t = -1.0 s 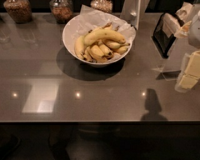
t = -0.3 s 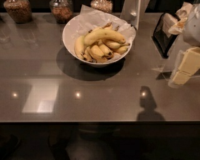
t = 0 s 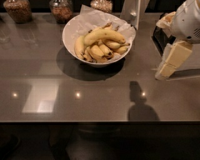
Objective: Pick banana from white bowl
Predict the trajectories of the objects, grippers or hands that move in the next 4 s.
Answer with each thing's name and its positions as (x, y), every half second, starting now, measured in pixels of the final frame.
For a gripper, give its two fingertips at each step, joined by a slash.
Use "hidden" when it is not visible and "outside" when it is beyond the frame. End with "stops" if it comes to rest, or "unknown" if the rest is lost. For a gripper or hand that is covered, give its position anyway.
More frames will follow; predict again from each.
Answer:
robot gripper: (159, 78)/(157, 24) (144, 66)/(142, 16) (130, 58)/(127, 11) (121, 53)/(119, 10) (114, 49)/(112, 12) (108, 47)/(107, 17) (102, 44)/(102, 21) (101, 44)/(101, 25) (101, 41)/(101, 28)

